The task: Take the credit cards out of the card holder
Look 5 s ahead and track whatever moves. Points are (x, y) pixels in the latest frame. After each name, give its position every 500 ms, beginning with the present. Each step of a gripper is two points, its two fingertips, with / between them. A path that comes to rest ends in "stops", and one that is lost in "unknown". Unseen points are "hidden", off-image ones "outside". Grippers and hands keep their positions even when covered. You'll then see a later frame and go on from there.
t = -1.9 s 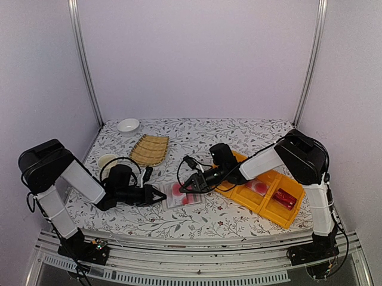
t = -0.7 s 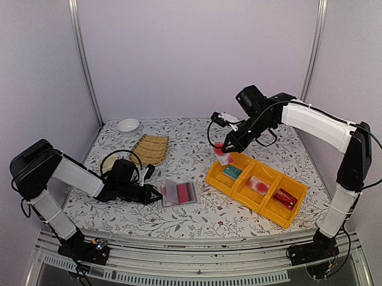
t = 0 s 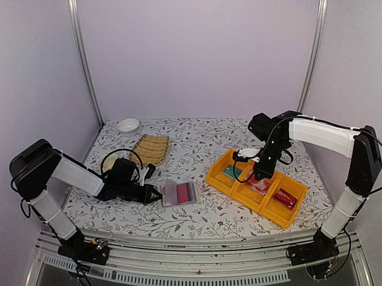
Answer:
robot's right gripper: (257, 179)/(257, 178) (260, 182)/(260, 181) (259, 182)/(259, 182) (258, 183)/(259, 182) (261, 180)/(261, 178) (262, 178)/(263, 175) (263, 173)/(265, 169) (253, 158)/(256, 153) (165, 160)/(168, 155) (158, 176)/(161, 174) (184, 185)/(187, 183)

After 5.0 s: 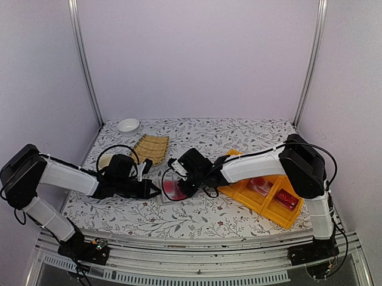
white card with red circles: (169, 190) (167, 188) (167, 189) (167, 190) (166, 192) (171, 190) (172, 190) (185, 170) (225, 158) (262, 171) (263, 178)
robot's right gripper: (182, 186)/(185, 183) (180, 172)/(184, 168) (159, 171)/(163, 167) (174, 185)/(178, 184) (170, 191)/(171, 191) (176, 188)/(176, 188) (173, 191)/(174, 190) (176, 189)/(176, 189) (244, 143)/(245, 143) (263, 175)/(263, 174) (265, 179)/(265, 179)

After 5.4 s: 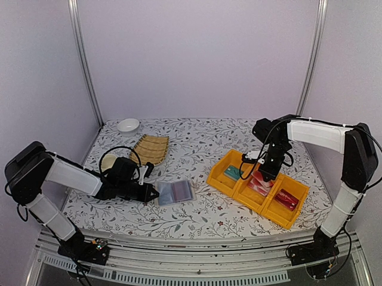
card holder with clear sleeves: (175, 192) (175, 192) (175, 192) (175, 192) (175, 192) (175, 192) (173, 187) (170, 182) (169, 171) (174, 164) (178, 162)
white card with red circles: (263, 179) (265, 184) (267, 187) stops
yellow three-compartment bin: (258, 188) (261, 191) (264, 193) stops
robot's left gripper: (158, 195)/(158, 195) (159, 194)/(159, 194) (159, 194)/(159, 194) (159, 195)/(159, 195) (159, 195)/(159, 195) (159, 195)/(159, 195) (157, 189)/(157, 189) (155, 184)/(156, 184) (156, 181)/(157, 181) (158, 172)/(159, 172) (161, 172)/(161, 173)
robot's right gripper: (266, 180)/(267, 180) (269, 185)/(269, 185) (272, 188)/(272, 187) (271, 191)/(272, 189) (275, 188)/(277, 182) (272, 166)/(275, 160) (215, 134)/(223, 129) (181, 179)/(187, 174) (186, 171)/(190, 165) (205, 156)/(203, 142) (201, 159)/(198, 144)

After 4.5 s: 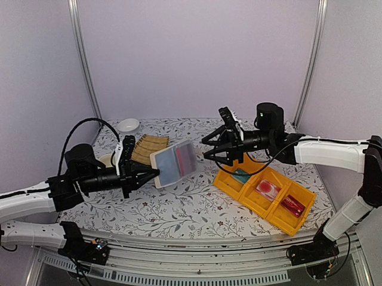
card holder with clear sleeves: (174, 164) (178, 162) (179, 162) (176, 173) (179, 186) (180, 191) stops
robot's left gripper: (159, 172)/(159, 172) (161, 172)/(161, 172) (166, 167)/(166, 167) (167, 184)/(175, 189) (169, 186)/(169, 187) (167, 191)/(167, 192) (167, 191)/(167, 191) (167, 192)/(167, 192) (168, 192)/(168, 192) (167, 193)/(173, 199) (169, 194)/(171, 198)
robot's right gripper: (205, 156)/(203, 142) (200, 162)/(197, 148) (196, 167)/(196, 166) (187, 183)/(188, 182) (189, 190)/(190, 190) (185, 189)/(188, 185) (185, 190)/(188, 189) (182, 189)/(184, 187) (182, 187)/(186, 186) (184, 191)/(184, 191) (181, 185)/(181, 184)

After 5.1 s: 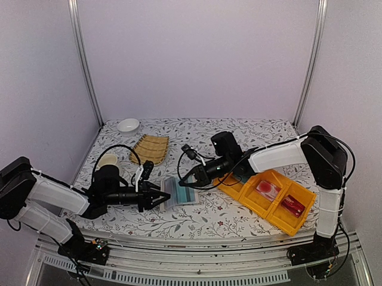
card holder with clear sleeves: (179, 192) (178, 190) (179, 187) (178, 187) (175, 186) (174, 182) (176, 180) (177, 178) (178, 177) (177, 178) (175, 181)
robot's left gripper: (168, 193)/(170, 197) (167, 188)/(168, 196) (170, 186)/(170, 191) (167, 179)/(170, 189) (165, 179)/(173, 195) (165, 172)/(177, 188) (166, 170)/(182, 183) (168, 168)/(185, 181) (171, 170)/(184, 178) (165, 173)/(176, 180) (156, 174)/(165, 180)
robot's right gripper: (180, 184)/(181, 184) (181, 182)/(181, 182) (180, 179)/(180, 178) (180, 177)/(180, 177) (179, 178)/(179, 178) (180, 176)/(181, 175) (181, 172)/(181, 172) (181, 170)/(182, 170) (182, 170)/(183, 169) (183, 170)/(183, 170) (181, 175)/(181, 175)

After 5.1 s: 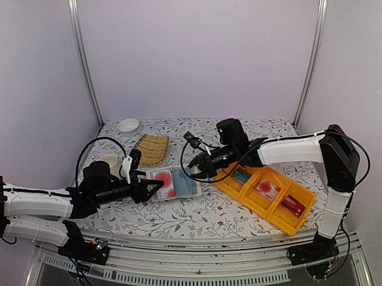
card holder with clear sleeves: (174, 182) (177, 180) (174, 179) (173, 176) (169, 173) (168, 172) (170, 180) (169, 186) stops
white card with red circles: (164, 184) (165, 181) (164, 180) (164, 177) (164, 174) (165, 173) (170, 179) (182, 182) (209, 152) (256, 162) (268, 182)
robot's left gripper: (155, 176)/(163, 183) (165, 182)/(165, 183) (163, 182)/(163, 182) (163, 179)/(163, 180) (163, 177)/(163, 178) (164, 177)/(164, 177) (163, 178)/(164, 179) (162, 191)/(162, 191) stops
robot's right gripper: (181, 175)/(181, 175) (185, 173)/(185, 173) (206, 154)/(207, 152) (186, 151)/(187, 147) (173, 168)/(174, 165) (172, 175)/(171, 175) (177, 173)/(177, 172) (192, 183)/(192, 183) (206, 147)/(206, 147) (265, 160)/(265, 159) (274, 183)/(274, 183)

